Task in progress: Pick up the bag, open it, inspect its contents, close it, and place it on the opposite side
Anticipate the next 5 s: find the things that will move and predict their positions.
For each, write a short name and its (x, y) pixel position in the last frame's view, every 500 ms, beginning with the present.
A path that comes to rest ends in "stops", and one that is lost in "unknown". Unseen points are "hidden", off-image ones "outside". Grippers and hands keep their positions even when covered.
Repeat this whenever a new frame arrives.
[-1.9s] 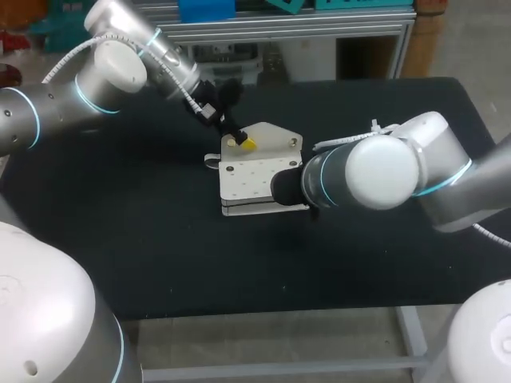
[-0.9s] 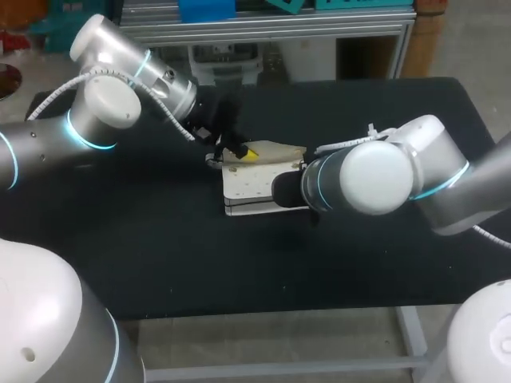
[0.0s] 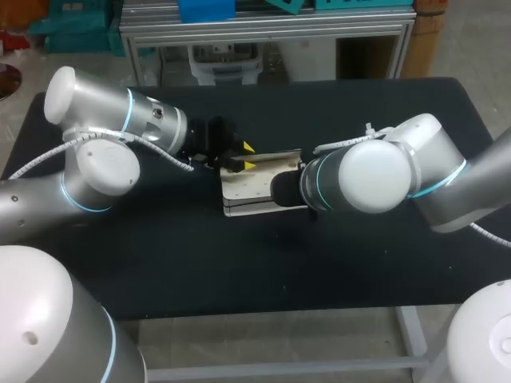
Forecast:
robot's left gripper: (248, 157) (250, 152) (252, 155) (250, 173) (249, 170) (250, 166) (246, 156) (241, 154) (231, 147) (223, 143) (229, 141)
robot's right gripper: (298, 186) (298, 187) (299, 186) (299, 186) (298, 187) (298, 187) (298, 187) (295, 182) (292, 171) (308, 151) (311, 148)

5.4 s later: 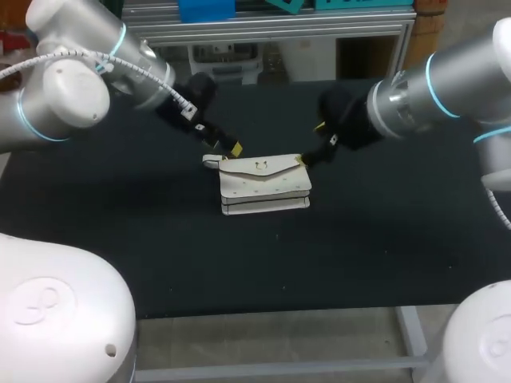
robot's left gripper: (224, 143) (219, 146) (222, 157) (221, 161) (219, 171) (223, 172) (225, 174) (226, 173) (225, 175) (226, 175) (229, 173)
robot's right gripper: (312, 145) (321, 142) (316, 148) (321, 144) (321, 154) (320, 146) (320, 140) (317, 140) (318, 140) (318, 136) (321, 134)

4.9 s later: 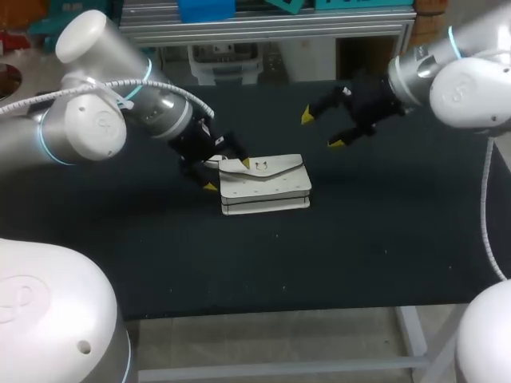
robot's right gripper: (322, 132) (322, 149) (317, 150) (312, 153) (309, 155) (303, 155) (298, 156) (297, 161) stops

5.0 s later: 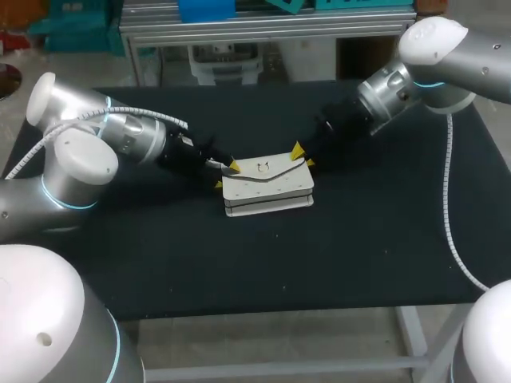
white flap handbag: (267, 184) (267, 184) (267, 184) (267, 184) (272, 181) (289, 174) (300, 170) (328, 155) (367, 137) (389, 129) (411, 121)
robot's left gripper: (229, 174) (223, 173) (208, 165) (199, 158) (198, 160) (193, 156) (192, 150) (177, 140) (170, 133) (168, 131) (171, 129)
robot's right gripper: (300, 161) (307, 158) (309, 167) (309, 176) (306, 174) (327, 162) (335, 159) (369, 142) (409, 119) (439, 111) (460, 106)

